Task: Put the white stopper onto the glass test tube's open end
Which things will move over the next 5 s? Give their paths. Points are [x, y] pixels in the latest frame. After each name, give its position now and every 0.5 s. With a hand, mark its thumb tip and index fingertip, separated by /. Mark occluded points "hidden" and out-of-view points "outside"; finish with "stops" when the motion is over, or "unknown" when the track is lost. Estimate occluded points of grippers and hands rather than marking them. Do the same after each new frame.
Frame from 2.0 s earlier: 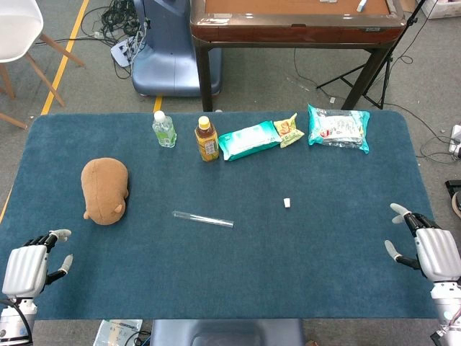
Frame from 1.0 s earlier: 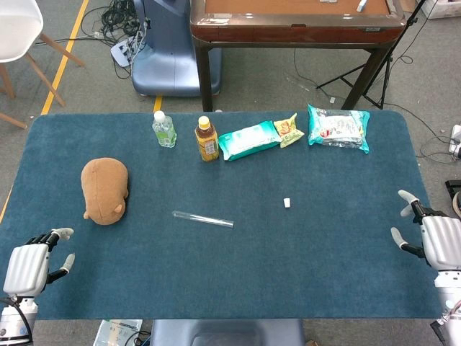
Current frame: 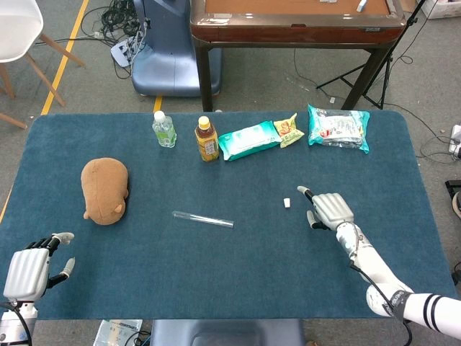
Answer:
right robot hand: [309, 211]/[298, 188] [298, 213]/[290, 192] [295, 215]/[287, 194] [296, 217]/[288, 198] [300, 221]/[290, 202] [298, 218]/[295, 200] [292, 216]/[291, 200] [289, 214]/[290, 203] stops

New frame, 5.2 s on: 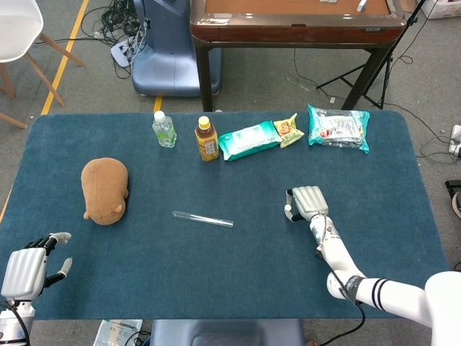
white stopper: [287, 208] [312, 193] [339, 189] [345, 192] [348, 196] [351, 198] [353, 200] [356, 201] [353, 201] [346, 202] [299, 209]
left robot hand: [71, 258]/[70, 236] [104, 237]/[108, 216] [151, 223]/[160, 206] [181, 224]/[191, 209] [194, 225]/[199, 212] [202, 224]/[204, 213] [204, 225]/[207, 215] [205, 225]/[209, 216] [206, 224]/[209, 216] [207, 223]/[210, 215] [211, 225]/[214, 217]
right robot hand: [286, 211]/[288, 204] [311, 197]/[314, 189] [339, 194]/[342, 184] [344, 197]/[348, 188] [347, 200]/[351, 191] [350, 203]/[353, 194] [353, 204]/[356, 195] [355, 205]/[358, 196] [352, 206]/[355, 197] [345, 207]/[348, 198] [300, 214]/[301, 204]

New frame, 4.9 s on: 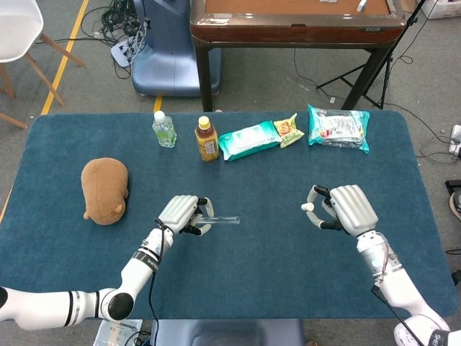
white stopper: [308, 207] [266, 216] [256, 217] [254, 217] [250, 220] [249, 222] [253, 221] [248, 220] [242, 221] stops
glass test tube: [206, 220] [215, 223] [220, 224] [220, 224] [219, 225] [217, 223] [218, 223] [213, 219] [209, 218] stops
left robot hand: [210, 225]/[212, 216] [219, 227]/[220, 218] [224, 228]/[225, 220] [226, 229]/[227, 221] [227, 229]/[228, 220] [225, 228]/[227, 220] [225, 227]/[226, 219] [216, 224]/[217, 216] [210, 222]/[211, 214] [210, 222]/[211, 214] [209, 222]/[213, 204]
right robot hand: [308, 212]/[310, 202] [267, 221]/[268, 210] [258, 223]/[258, 211] [255, 223]/[255, 212] [252, 225]/[251, 214] [249, 227]/[249, 216] [247, 232]/[244, 201] [256, 230]/[253, 183] [275, 226]/[275, 176] [286, 224]/[287, 174] [287, 224]/[290, 174]

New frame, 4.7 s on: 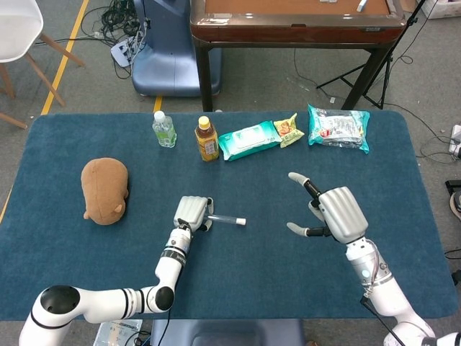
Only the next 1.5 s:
left robot hand: [210, 221]/[212, 213] [209, 223]/[214, 197] [191, 215]/[195, 180] [135, 215]/[137, 185]
right robot hand: [287, 224]/[289, 174] [287, 224]/[290, 174] [318, 217]/[326, 169] [370, 221]/[384, 176]

